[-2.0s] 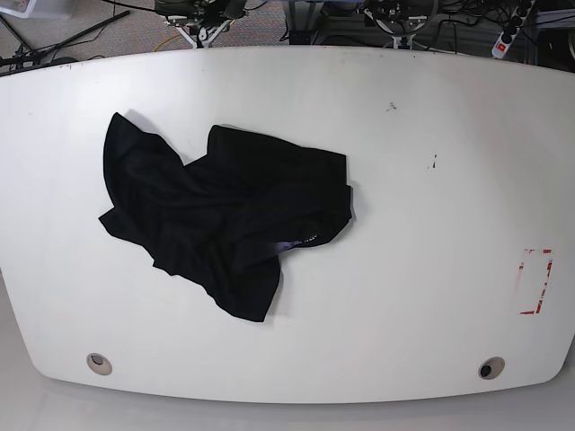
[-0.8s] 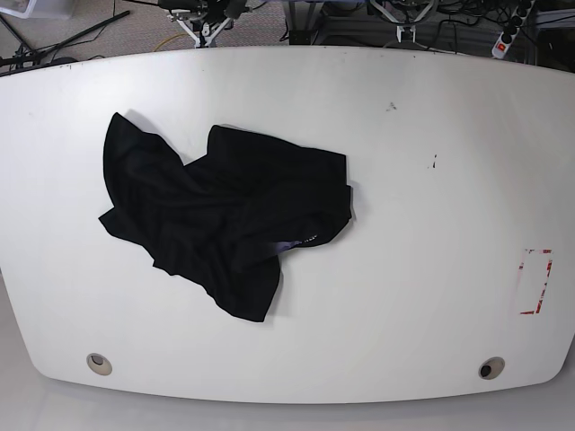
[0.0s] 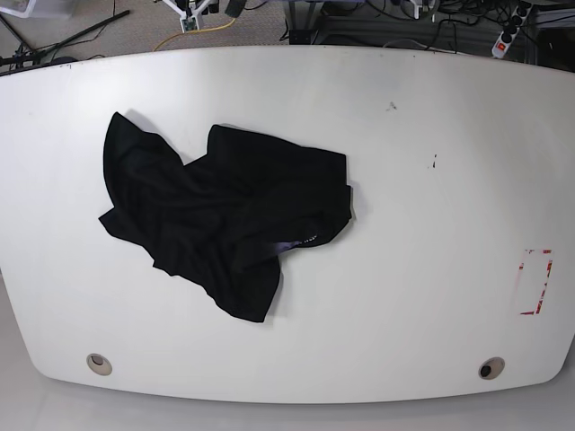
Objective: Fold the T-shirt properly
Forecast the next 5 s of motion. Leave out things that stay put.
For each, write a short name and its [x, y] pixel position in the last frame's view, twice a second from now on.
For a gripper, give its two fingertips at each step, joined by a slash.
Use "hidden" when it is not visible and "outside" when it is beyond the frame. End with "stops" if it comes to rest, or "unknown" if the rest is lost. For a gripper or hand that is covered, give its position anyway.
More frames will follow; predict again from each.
robot's left gripper: outside outside [461, 17]/[423, 12] [468, 43]/[419, 38] [469, 60]/[419, 56] [468, 72]/[417, 69] [470, 91]/[419, 89] [476, 106]/[425, 102] [478, 112]/[426, 108] [479, 125]/[427, 120] [441, 156]/[390, 148]
robot's right gripper: [209, 6]/[202, 7] [198, 1]/[190, 2] [189, 16]/[180, 17] [165, 70]/[156, 70] [155, 133]/[146, 134] [147, 197]/[127, 199] [117, 235]/[100, 234] [117, 236]/[101, 235] [136, 234]/[111, 231] [131, 234]/[129, 233] [117, 236]/[115, 236]

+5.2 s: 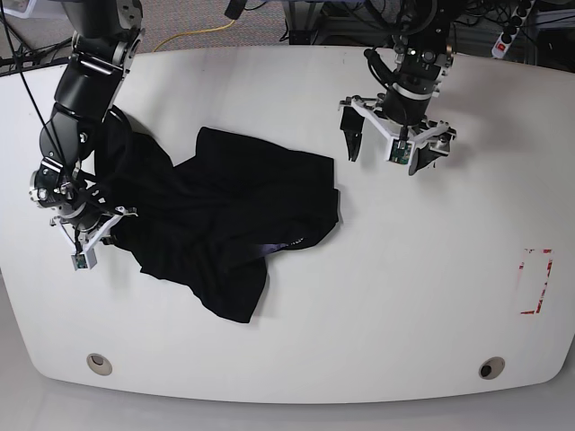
black printed T-shirt: [213, 212] [211, 211] [207, 215] [202, 219] [236, 263] [279, 327] [287, 375] [274, 267] [287, 212] [305, 184] [305, 184]
robot's left gripper: [413, 169]/[362, 158] [358, 177]/[315, 158] [342, 191]/[303, 172] [325, 184]/[323, 184] [389, 229]/[387, 229] [479, 292]/[477, 292] [521, 362]/[520, 362] [470, 264]/[469, 264] [456, 188]/[454, 187] [469, 154]/[468, 153] [473, 157]/[472, 157]
robot's right gripper: [114, 242]/[112, 242] [112, 238]/[111, 238] [109, 246]/[107, 246] [100, 260]/[98, 261] [88, 312]/[85, 313] [112, 402]/[110, 403] outside [98, 309]/[96, 310] [121, 215]/[119, 216] [142, 162]/[139, 162] [162, 169]/[129, 176]

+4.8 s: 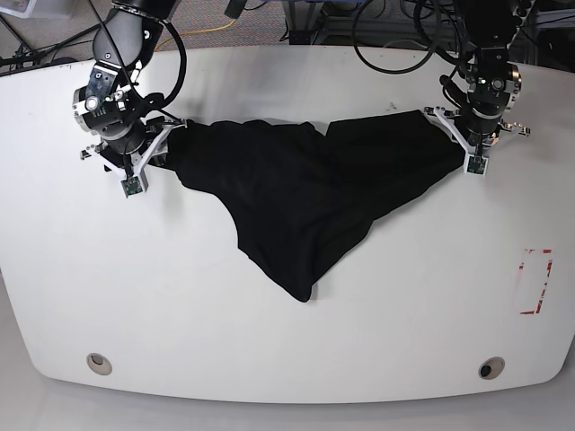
black printed T-shirt: [305, 184] [305, 184] [305, 184] [305, 184] [305, 184] [305, 184] [304, 186] [299, 192] [285, 233] [316, 341] [337, 370]
robot's left gripper: [470, 156]/[469, 156] [473, 159]/[472, 159] [473, 161]/[472, 161] [473, 161]/[472, 161] [473, 161]/[472, 161] [473, 163]/[472, 163] [474, 167]/[472, 167] [475, 175]/[474, 174] [471, 236]/[469, 235] [501, 332]/[499, 332] [532, 402]/[531, 402]
robot's right gripper: [157, 162]/[137, 166] [173, 202]/[139, 210] [223, 240]/[194, 251] [243, 244]/[217, 251] [265, 254]/[244, 257] [267, 254]/[252, 256] [255, 253]/[254, 253] [237, 268]/[235, 268] [200, 331]/[198, 332] outside outside

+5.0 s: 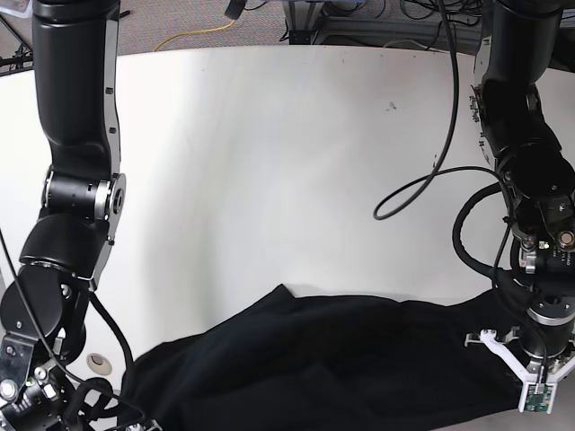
black printed T-shirt: [337, 370] [285, 316] [298, 262] [304, 224] [303, 189] [303, 182] [301, 190] [284, 232] [285, 284] [297, 347] [317, 366]
robot's left gripper: [532, 402]/[531, 402] [498, 337]/[496, 337] [480, 221]/[479, 221] [478, 157]/[476, 157] [486, 114]/[485, 114] [478, 113]/[477, 112] [479, 140]/[478, 139] [484, 232]/[483, 232] [473, 322]/[472, 322] [526, 405]/[524, 405] outside
robot's right gripper: outside [148, 393]/[145, 394] [139, 268]/[136, 269] [152, 179]/[150, 180] [148, 136]/[145, 136] [153, 129]/[151, 130] [151, 155]/[149, 155] [126, 241]/[124, 242] [83, 321]/[80, 321] [76, 412]/[74, 413] outside

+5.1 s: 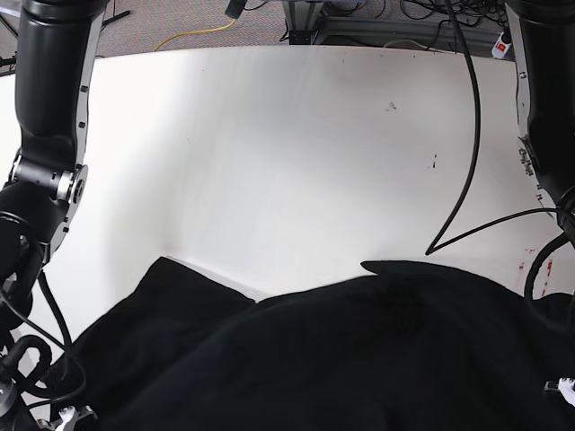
black printed T-shirt: [322, 368] [295, 330] [241, 247] [243, 244] [243, 244] [243, 244] [243, 244] [243, 244] [249, 256] [261, 276] [298, 342]
robot's left gripper: outside outside [534, 349]/[533, 348] [474, 269]/[463, 263] [463, 266]/[423, 244] [442, 251]/[407, 229] [438, 252]/[404, 231] [415, 236]/[406, 230] [420, 265]/[418, 264] [479, 349]/[477, 348] [573, 398]/[571, 398]
robot's right gripper: outside [58, 425]/[55, 426] [79, 313]/[76, 314] [89, 251]/[87, 251] [94, 249]/[91, 250] [99, 249]/[96, 249] [98, 249]/[96, 249] [98, 250]/[96, 251] [94, 267]/[92, 268] [87, 347]/[85, 347] [58, 429]/[56, 429]

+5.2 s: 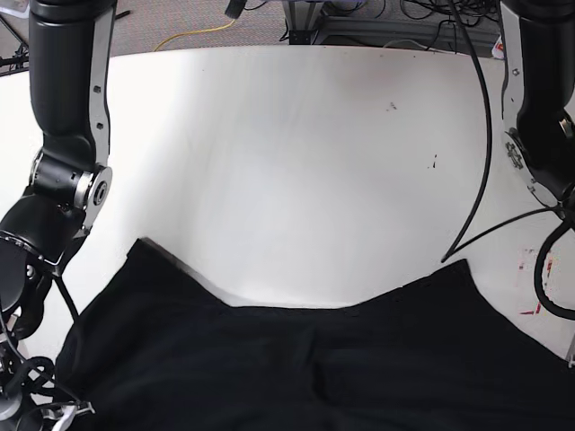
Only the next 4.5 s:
black printed T-shirt: [313, 368] [329, 345] [323, 300] [298, 241] [296, 230] [300, 256] [307, 291] [315, 325] [301, 308] [298, 261]
robot's left gripper: outside outside outside [573, 266]/[573, 265] [557, 266]/[555, 265] [550, 337]/[549, 337] outside outside outside [543, 265]/[541, 264]
robot's right gripper: outside outside [52, 333]/[49, 334] [61, 239]/[58, 240] [84, 263]/[82, 264] [88, 337]/[86, 337] outside outside [78, 343]/[75, 344] [93, 249]/[91, 250]

